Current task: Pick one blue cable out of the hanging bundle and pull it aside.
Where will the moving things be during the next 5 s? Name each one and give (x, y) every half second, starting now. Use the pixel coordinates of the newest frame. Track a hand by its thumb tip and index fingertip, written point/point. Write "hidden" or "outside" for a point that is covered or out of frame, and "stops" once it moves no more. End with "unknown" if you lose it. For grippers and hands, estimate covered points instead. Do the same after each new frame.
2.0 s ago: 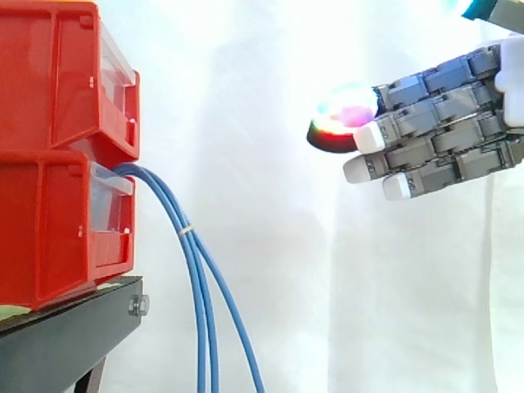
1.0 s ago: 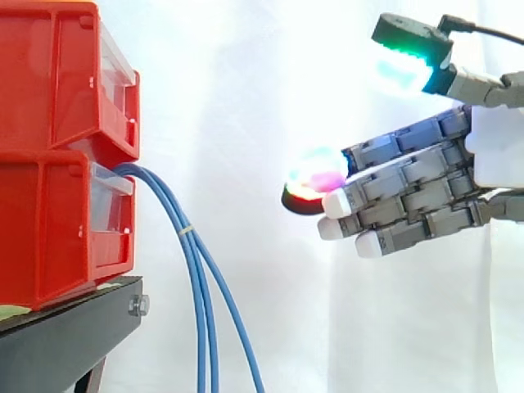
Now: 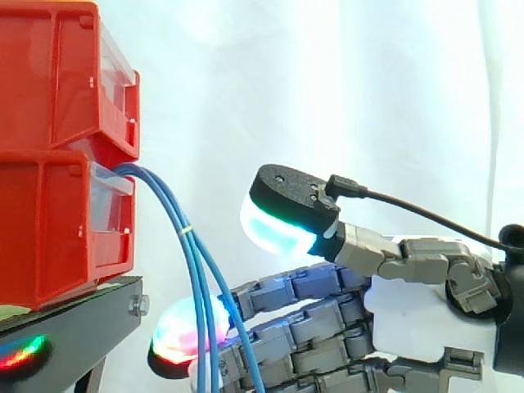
blue cable: (192, 249) (185, 252) (186, 253) (186, 253) (188, 252) (210, 244) (251, 224) (285, 195) (299, 169) (299, 170) (304, 172)
blue cable: (202, 250) (194, 254) (192, 254) (192, 254) (195, 253) (219, 245) (267, 225) (300, 195) (311, 169) (307, 171) (315, 173)
blue cable: (187, 252) (179, 256) (181, 256) (181, 255) (183, 254) (204, 247) (249, 228) (287, 200) (300, 172) (299, 173) (303, 175)
small yellow cable tie: (186, 230) (172, 224) (171, 220) (170, 218) (170, 214) (182, 205) (211, 186) (229, 161) (233, 142) stops
five-fingered robot hand: (256, 233)/(170, 323) (244, 232)/(143, 329) (226, 232)/(147, 315) (205, 227)/(147, 291) (193, 223)/(144, 255) (202, 220)/(164, 236) (237, 205)/(208, 213) (266, 173)/(242, 183) (270, 139)/(254, 161) (266, 142)/(257, 163) (272, 145)/(263, 164)

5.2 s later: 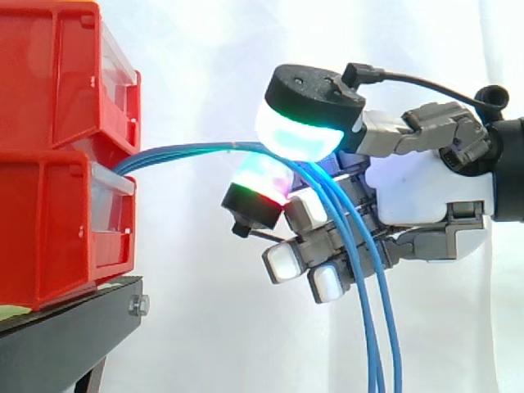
blue cable: (307, 173) (307, 170) (305, 170) (311, 148) (315, 142) (314, 142) (314, 138) (316, 132) (318, 126) stops
blue cable: (321, 174) (318, 170) (314, 172) (323, 153) (323, 144) (323, 146) (335, 156) (322, 157) (309, 158) (297, 159) (287, 161)
blue cable: (306, 176) (308, 174) (304, 174) (312, 154) (317, 150) (318, 151) (328, 159) (308, 159) (287, 160) (274, 161) (271, 163)
small yellow cable tie: (234, 146) (235, 146) (234, 146) (235, 133) (235, 129) (232, 129) (232, 131) (229, 129) (227, 128) stops
five-fingered robot hand: (277, 147)/(265, 164) (270, 132)/(271, 162) (270, 143)/(270, 165) (288, 129)/(278, 147) (290, 88)/(280, 142) (285, 118)/(280, 142) (291, 124)/(282, 137) (290, 107)/(282, 133) (289, 90)/(282, 129) (288, 84)/(282, 127) (284, 94)/(281, 128)

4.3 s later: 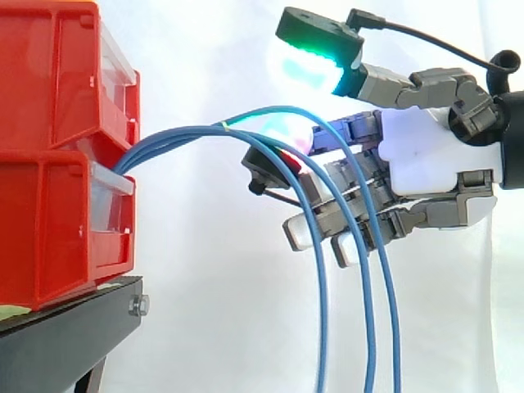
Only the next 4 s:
blue cable: (319, 123) (317, 124) (315, 125) (332, 154) (349, 164) (346, 136) (346, 121) stops
blue cable: (301, 158) (291, 160) (280, 162) (265, 190) (260, 200) (269, 183) (270, 173) stops
blue cable: (275, 160) (273, 162) (270, 164) (258, 189) (223, 228) (203, 247) stops
small yellow cable tie: (225, 127) (224, 127) (223, 127) (234, 156) (242, 169) (237, 147) (232, 134) stops
five-fingered robot hand: (289, 80)/(282, 126) (286, 90)/(282, 127) (282, 100)/(281, 128) (304, 135)/(303, 159) (327, 150)/(328, 170) (324, 119)/(325, 141) (318, 100)/(318, 123) stops

